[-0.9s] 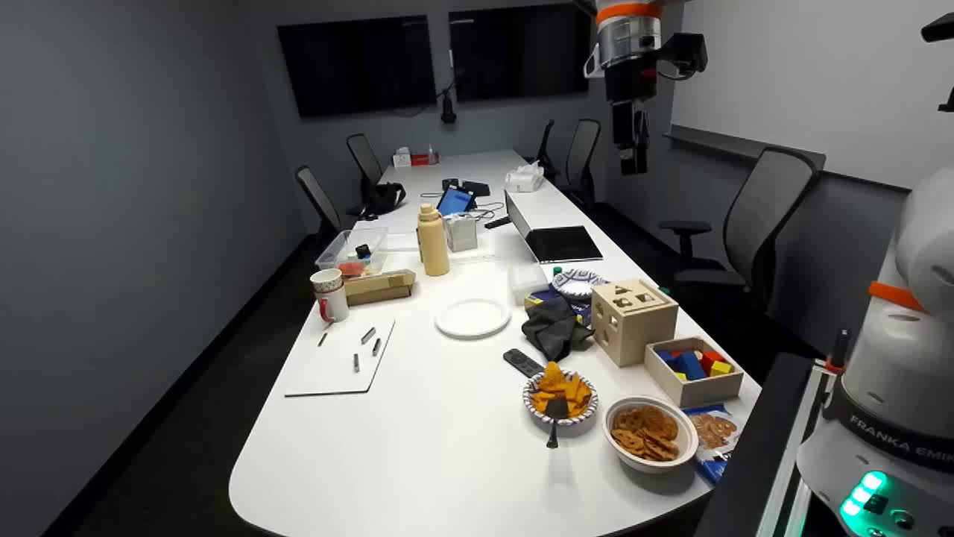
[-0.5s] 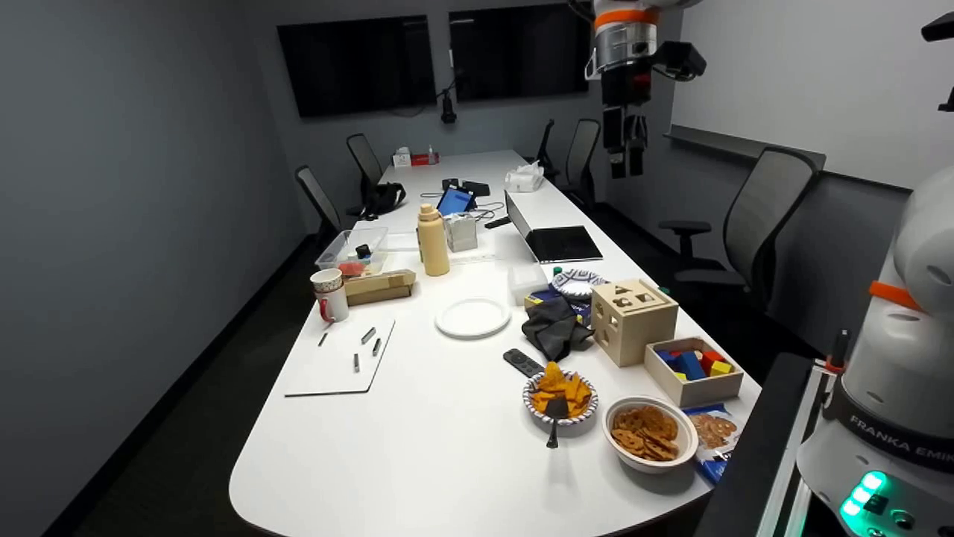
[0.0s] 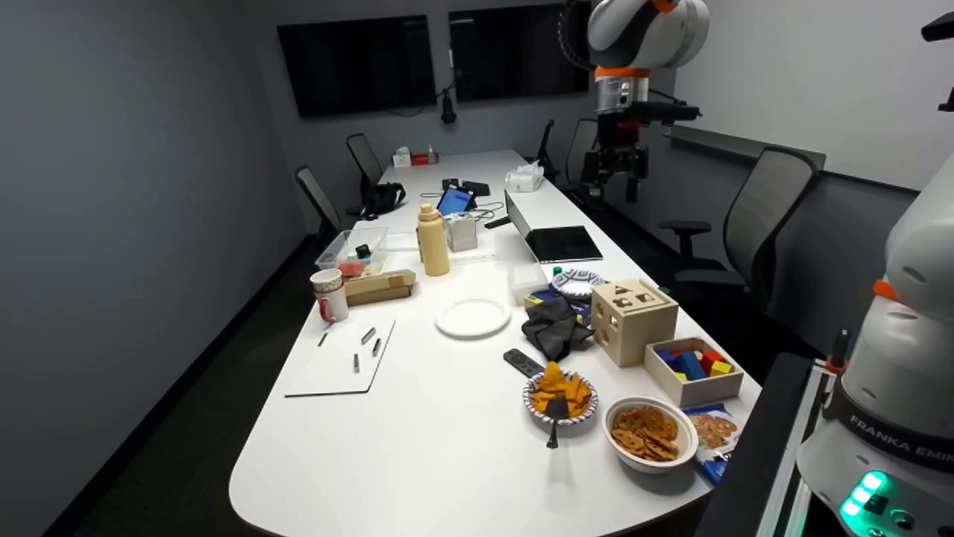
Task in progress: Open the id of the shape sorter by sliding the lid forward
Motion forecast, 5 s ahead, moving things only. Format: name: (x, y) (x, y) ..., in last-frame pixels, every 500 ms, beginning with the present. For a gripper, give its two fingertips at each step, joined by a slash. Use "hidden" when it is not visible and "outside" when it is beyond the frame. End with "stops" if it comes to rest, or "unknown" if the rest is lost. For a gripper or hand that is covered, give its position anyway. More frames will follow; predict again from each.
gripper: (630, 203)/(601, 209) (643, 224)/(606, 229) (662, 252)/(622, 260) (681, 270)/(640, 282) (675, 286)/(635, 296) (672, 292)/(632, 303) (669, 293)/(630, 303) (666, 295)/(628, 305) (662, 294)/(624, 303) stops

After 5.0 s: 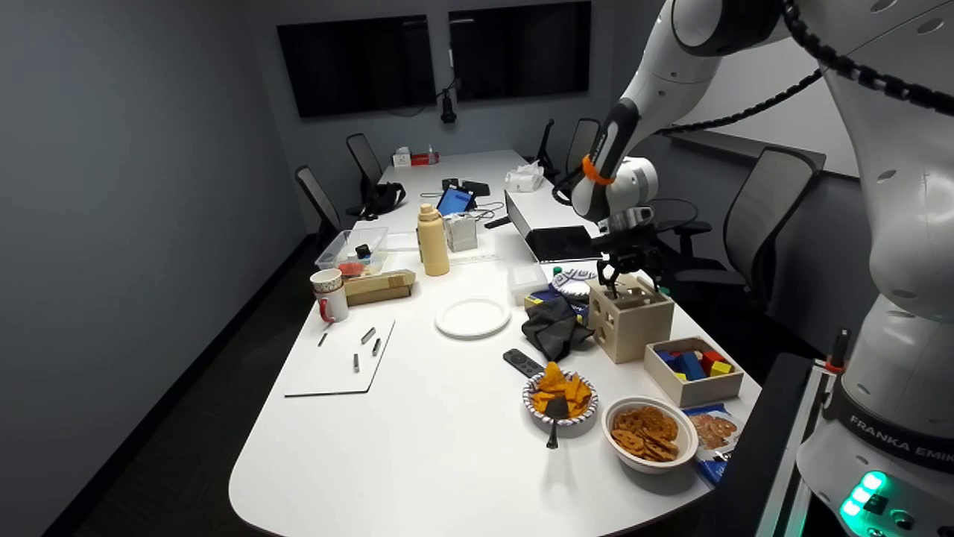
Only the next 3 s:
gripper: (656, 291)/(619, 298) (650, 288)/(614, 296) (647, 286)/(612, 293) (646, 285)/(610, 292) (645, 284)/(610, 292) (644, 280)/(609, 288) (637, 267)/(602, 274)

